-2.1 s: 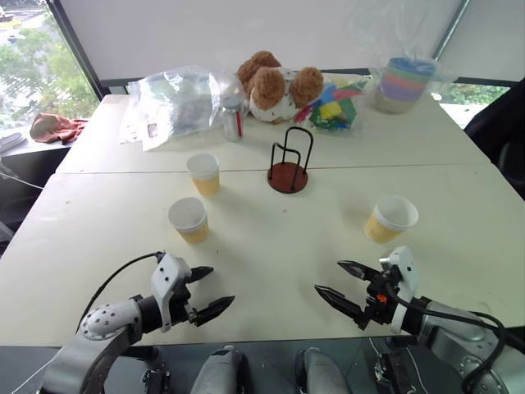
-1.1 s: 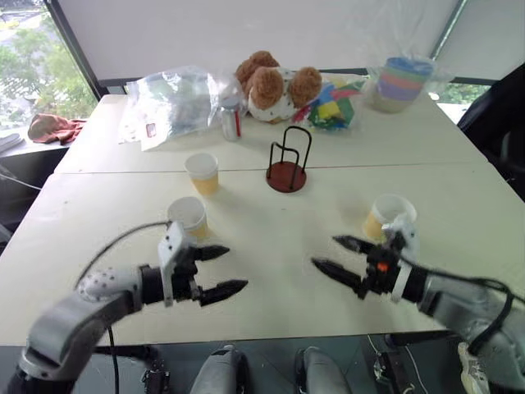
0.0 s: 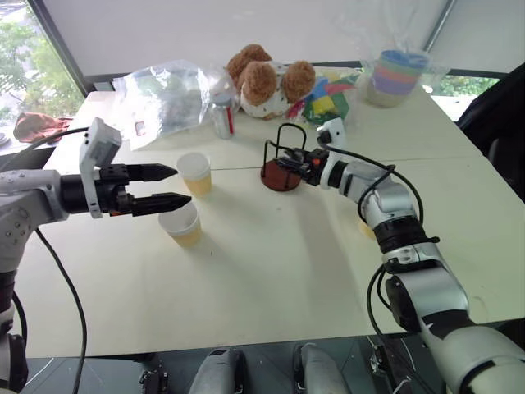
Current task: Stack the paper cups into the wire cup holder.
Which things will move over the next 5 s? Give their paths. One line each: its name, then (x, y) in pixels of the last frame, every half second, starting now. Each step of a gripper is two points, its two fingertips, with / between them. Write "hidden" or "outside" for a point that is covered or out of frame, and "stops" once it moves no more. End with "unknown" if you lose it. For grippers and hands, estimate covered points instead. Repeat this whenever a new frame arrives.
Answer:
wire cup holder with wooden base: (282, 162) (283, 183) (284, 206) (290, 213) stops
yellow and white paper cup: (383, 216) (383, 216) (383, 216) (383, 216) (383, 216) (383, 216) (372, 209) (346, 192) (319, 176) (304, 192) (297, 209)
left gripper: (178, 172)/(192, 198) (180, 171)/(194, 198) (185, 172)/(197, 199) (193, 171)/(204, 198) (212, 186)/(216, 216) (231, 213)/(226, 251) (234, 221)/(230, 263) (226, 211)/(226, 252) (219, 201)/(222, 240) (216, 202)/(219, 239) (211, 205)/(213, 242)
right gripper: (283, 150)/(273, 159) (275, 170)/(271, 178) (269, 191)/(266, 205) (264, 206)/(257, 209) (324, 203)/(298, 227) (382, 211)/(368, 244) (383, 196)/(373, 227) (358, 184)/(349, 208) (332, 172)/(325, 190) (313, 172)/(319, 200) (301, 180)/(316, 220)

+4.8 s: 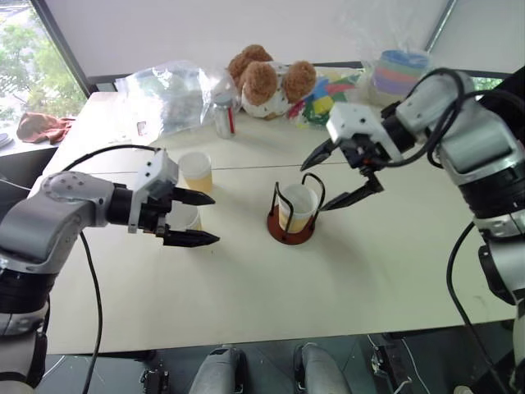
wire cup holder with wooden base: (292, 213) (292, 213) (292, 213) (295, 214) (303, 214) stops
yellow and white paper cup: (297, 209) (297, 209) (297, 209) (300, 209) (307, 210) stops
yellow and white paper cup: (182, 222) (183, 222) (183, 221) (199, 195) (237, 130) (281, 146) (309, 173) (310, 195) (310, 204) stops
yellow and white paper cup: (196, 174) (196, 174) (196, 174) (199, 173) (208, 171) stops
left gripper: (216, 202)/(220, 239) (203, 209)/(204, 247) (191, 216)/(188, 256) (200, 194)/(199, 228) (230, 127)/(236, 146) (277, 143)/(281, 156) (306, 169)/(305, 183) (314, 176)/(303, 197) (297, 168)/(287, 190) (241, 156)/(239, 178) (210, 156)/(211, 177)
right gripper: (300, 170)/(319, 210) (302, 194)/(311, 235) (304, 218)/(303, 260) (316, 226)/(308, 266) (348, 210)/(333, 245) (371, 204)/(349, 237) (385, 202)/(357, 234) (384, 200)/(356, 230) (370, 198)/(343, 230) (335, 195)/(313, 233) (317, 193)/(299, 234)

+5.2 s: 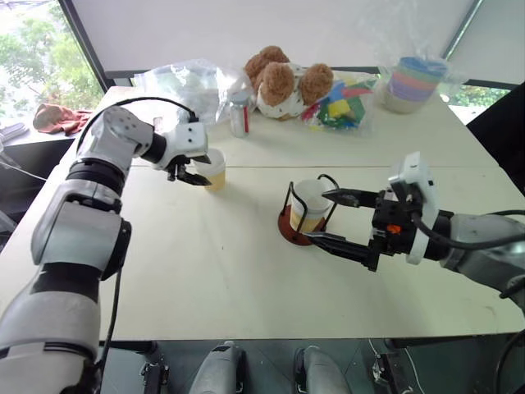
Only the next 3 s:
yellow and white paper cup: (211, 170) (211, 170) (295, 104) (303, 148) (305, 179) (306, 198) (302, 197)
left gripper: (212, 163)/(212, 184) (213, 172)/(216, 181) (290, 103)/(296, 120) (297, 144)/(301, 160) (304, 169)/(301, 187) (305, 160)/(291, 191) (241, 139)/(255, 160)
right gripper: (321, 194)/(303, 234) (328, 191)/(309, 231) (395, 198)/(367, 228) (398, 200)/(368, 229) (397, 203)/(365, 230) (403, 199)/(370, 223) (431, 185)/(392, 194)

